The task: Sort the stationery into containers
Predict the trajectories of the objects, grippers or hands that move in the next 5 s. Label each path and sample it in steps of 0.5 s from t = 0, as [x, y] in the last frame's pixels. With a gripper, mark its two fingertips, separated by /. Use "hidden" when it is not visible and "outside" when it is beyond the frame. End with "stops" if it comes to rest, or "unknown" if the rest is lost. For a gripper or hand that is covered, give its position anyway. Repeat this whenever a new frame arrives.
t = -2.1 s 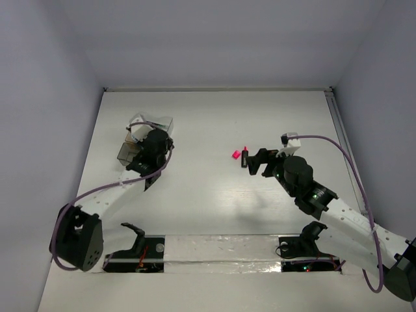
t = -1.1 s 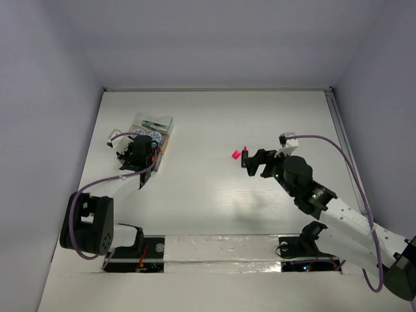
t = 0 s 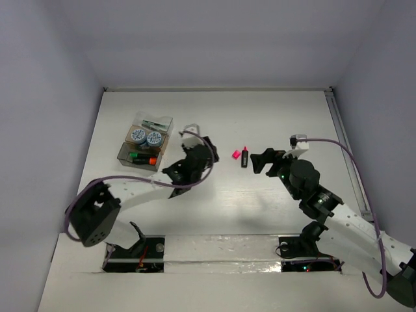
black highlighter with pink tip: [244, 157] hidden hidden hidden hidden hidden [246, 146] [238, 155] [233, 162] stops
robot's left gripper: [204, 150]/[214, 148] [237, 169]/[250, 170] [240, 165]/[252, 167] [241, 159]/[252, 160] [244, 155]/[251, 156] [244, 156]/[249, 157] [241, 147]/[248, 148] [226, 161]/[231, 162] stops
robot's right gripper: [252, 154]/[272, 153] [262, 151]/[282, 153] [262, 151]/[283, 153] [262, 151]/[283, 152] [262, 151]/[282, 152] [264, 150]/[284, 152] [265, 150]/[285, 152] [243, 153]/[261, 151] [231, 155]/[245, 156] [230, 153]/[241, 156] [231, 154]/[239, 156]

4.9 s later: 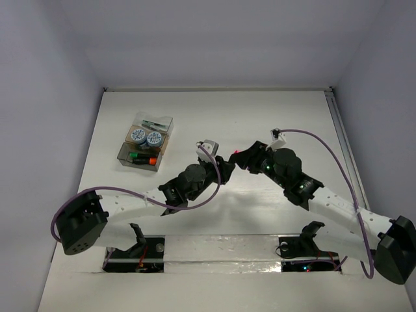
black highlighter with pink tip: [232, 162] [232, 162] [232, 162] [232, 159] [231, 156] [229, 157] [226, 157] [218, 156] [206, 154] [201, 155] [201, 157]
robot's left gripper: [229, 163]/[234, 165] [228, 162]/[234, 164] [229, 162]/[235, 165] [223, 159]/[236, 163] [221, 161]/[229, 164] [227, 163]/[231, 166] [229, 162]/[231, 164] [229, 162]/[230, 163] [207, 157]/[210, 158] [202, 160]/[205, 161] [203, 163]/[206, 164]
robot's right gripper: [232, 154]/[239, 156] [231, 157]/[236, 158] [231, 157]/[234, 158] [235, 152]/[237, 153] [231, 149]/[232, 150] [227, 150]/[227, 151] [225, 151]/[225, 152] [224, 152]/[224, 152] [232, 155]/[232, 155] [234, 160]/[234, 160] [236, 159]/[236, 159]

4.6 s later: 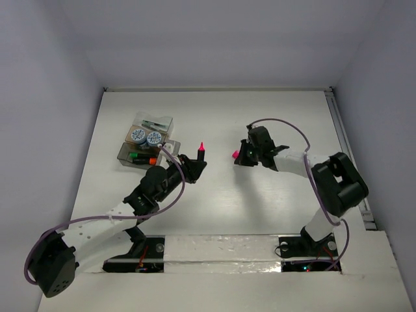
pink highlighter cap: [236, 155] [235, 152] [233, 149] [230, 145] [226, 140] [228, 142] [230, 144] stops
robot's right gripper: [234, 162]/[234, 162] [237, 157]/[237, 157] [240, 153]/[240, 153] [237, 140]/[245, 141] [234, 131]/[234, 131] [223, 133]/[223, 133] [224, 140]/[224, 140] [223, 140]/[225, 139] [224, 136]/[237, 133] [227, 144]/[236, 142] [227, 142]/[236, 140]

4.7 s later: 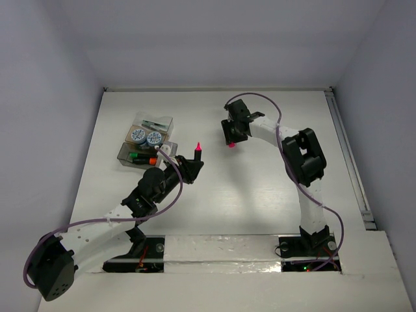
black highlighter with pink tip: [198, 155] [198, 155] [199, 156] [208, 159] [218, 159] [218, 151] stops
pink highlighter cap: [231, 144] [232, 143] [233, 143] [231, 139] [224, 131] [220, 136] [220, 137] [218, 140] stops
robot's left gripper: [199, 161]/[202, 162] [199, 161]/[202, 162] [199, 161]/[202, 162] [208, 168]/[211, 169] [217, 165]/[220, 165] [218, 157]/[222, 158] stops
robot's right gripper: [227, 144]/[235, 142] [227, 142]/[236, 140] [229, 141]/[234, 140] [230, 129]/[235, 129] [218, 129]/[222, 129] [219, 128]/[224, 128] [219, 127]/[224, 128] [216, 130]/[221, 130] [214, 132]/[220, 132] stops

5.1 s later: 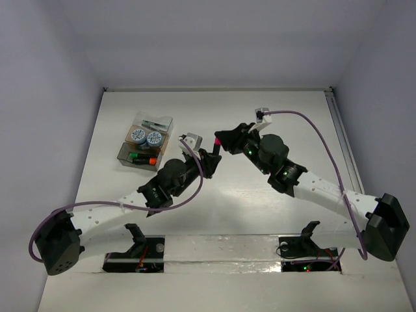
black highlighter with pink tip: [216, 150] [215, 153] [213, 155] [210, 156] [204, 146] [204, 146] [208, 150] [211, 154] [215, 162] [217, 168] [219, 172]
pink highlighter cap: [218, 140] [217, 143] [216, 146] [213, 149] [206, 139] [205, 138] [207, 142] [209, 145] [213, 153] [216, 158] [218, 162]
robot's left gripper: [217, 153]/[220, 155] [215, 153]/[218, 155] [213, 157]/[216, 159] [209, 162]/[212, 164] [205, 166]/[209, 168] [193, 97]/[198, 98] [202, 126]/[206, 127] [217, 157]/[219, 159] [221, 173]/[222, 176] [224, 176]/[225, 179] [225, 177]/[226, 180]
robot's right gripper: [215, 134]/[220, 133] [214, 136]/[219, 136] [214, 142]/[219, 141] [212, 149]/[217, 149] [206, 156]/[211, 156] [213, 216]/[213, 216] [228, 176]/[231, 175] [231, 156]/[243, 144] [220, 162]/[222, 143] [216, 162]/[215, 150] [215, 159]/[213, 150]

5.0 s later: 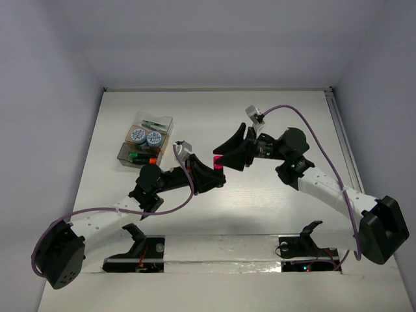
black highlighter with pink tip: [219, 172] [219, 172] [219, 172] [219, 173] [219, 173] [219, 173] [219, 173] [219, 174] [219, 175] [219, 177] [219, 181]
pink highlighter cap: [218, 162] [218, 162] [216, 155] [217, 154] [218, 152] [217, 153] [216, 157] [216, 160] [217, 163] [218, 166] [218, 171]
robot's left gripper: [225, 177]/[226, 180] [225, 176]/[226, 179] [225, 175]/[226, 178] [225, 176]/[226, 179] [225, 176]/[226, 179] [225, 177]/[226, 180] [225, 176]/[226, 180] [225, 177]/[225, 179] [225, 178]/[225, 181] [224, 180]/[225, 183] [223, 185]/[224, 187]
robot's right gripper: [215, 159]/[213, 150] [213, 160]/[212, 152] [211, 154]/[211, 151] [211, 152]/[212, 149] [214, 151]/[214, 149] [212, 153]/[212, 151] [211, 155]/[211, 153] [213, 160]/[213, 157] [213, 164]/[213, 161] [213, 167]/[213, 164] [214, 173]/[214, 170]

